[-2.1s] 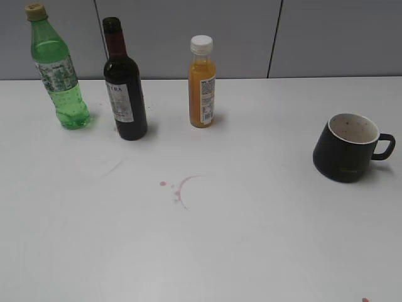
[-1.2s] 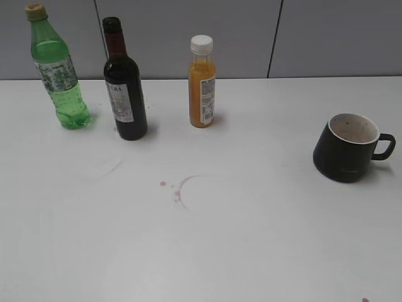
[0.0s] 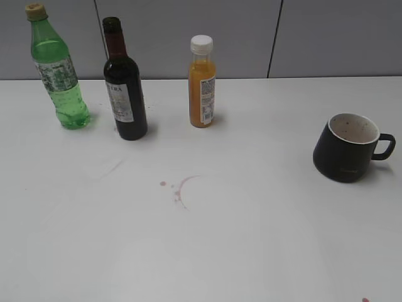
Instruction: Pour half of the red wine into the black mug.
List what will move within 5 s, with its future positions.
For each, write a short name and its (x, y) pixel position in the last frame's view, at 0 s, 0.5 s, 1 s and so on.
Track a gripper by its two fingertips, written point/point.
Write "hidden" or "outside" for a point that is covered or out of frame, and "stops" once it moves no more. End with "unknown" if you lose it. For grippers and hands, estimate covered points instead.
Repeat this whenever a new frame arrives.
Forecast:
robot's right gripper: outside outside outside (380, 62)/outside (386, 79)/outside (369, 140)/outside (375, 156)/outside (399, 148)/outside outside (396, 149)/outside (388, 153)/outside

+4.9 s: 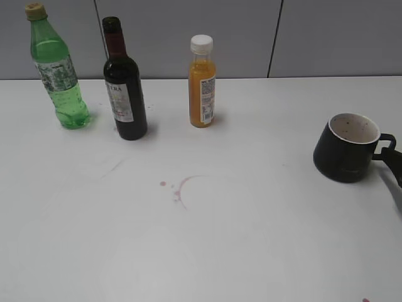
black mug: (349, 148) (349, 148) (347, 147) (346, 147) (347, 146) (350, 143) (324, 136) (268, 147) (211, 157) (198, 171) (200, 179)
robot's right gripper: (390, 154)/outside (386, 151)/outside (373, 142)/outside (366, 138)/(393, 133) (368, 136)/(387, 132) (372, 133)/(376, 132) (327, 105)/(329, 103) (247, 112)/(248, 109) (206, 125)/(207, 122) (193, 139)/(194, 136) (193, 146)/(195, 142)

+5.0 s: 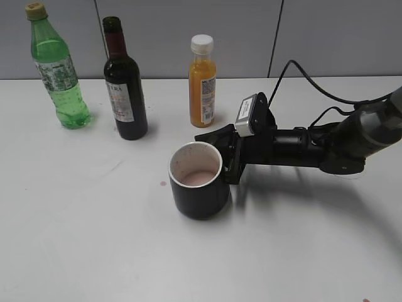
black mug: (200, 179) (190, 181) stops
robot's right gripper: (193, 146)/(195, 142) (196, 149)/(199, 141) (217, 147)/(220, 137) (265, 99)/(283, 84) (334, 101)/(364, 103) (358, 102)/(391, 104) (358, 88)/(394, 93) outside outside outside outside

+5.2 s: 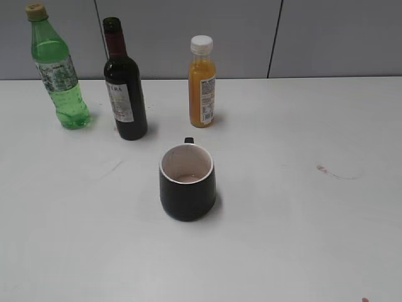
robot's left gripper: outside outside outside outside outside outside outside outside outside (37, 41)/(79, 56) (68, 72)/(104, 83)

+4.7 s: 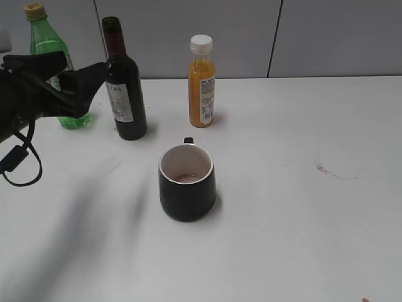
red wine bottle: (124, 86) (124, 86) (124, 86) (124, 85) (124, 84) (123, 84) (107, 79) (81, 84) (67, 94) (77, 103) (71, 109)
robot's left gripper: (60, 54)/(98, 68) (78, 79)/(115, 90) (102, 89)/(135, 99) (117, 84)/(148, 93) (121, 86)/(149, 94) (123, 84)/(147, 91) (102, 71)/(129, 78) (65, 76)/(100, 85) (59, 98)/(98, 106) (64, 102)/(102, 118) (54, 104)/(90, 124)

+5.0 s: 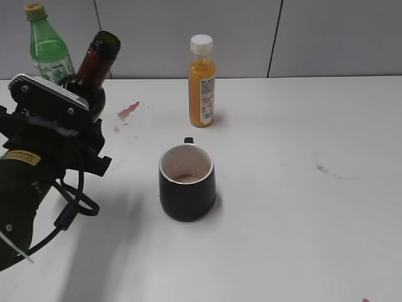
red wine bottle: (71, 109) (72, 112) (71, 114) (74, 121) (73, 125) (71, 120) (70, 116) stops
robot's left gripper: (54, 104)/(90, 124) (53, 101)/(84, 127) (57, 90)/(82, 120) (65, 98)/(81, 131) (69, 98)/(77, 131) (72, 98)/(74, 131) (71, 89)/(72, 122) stops

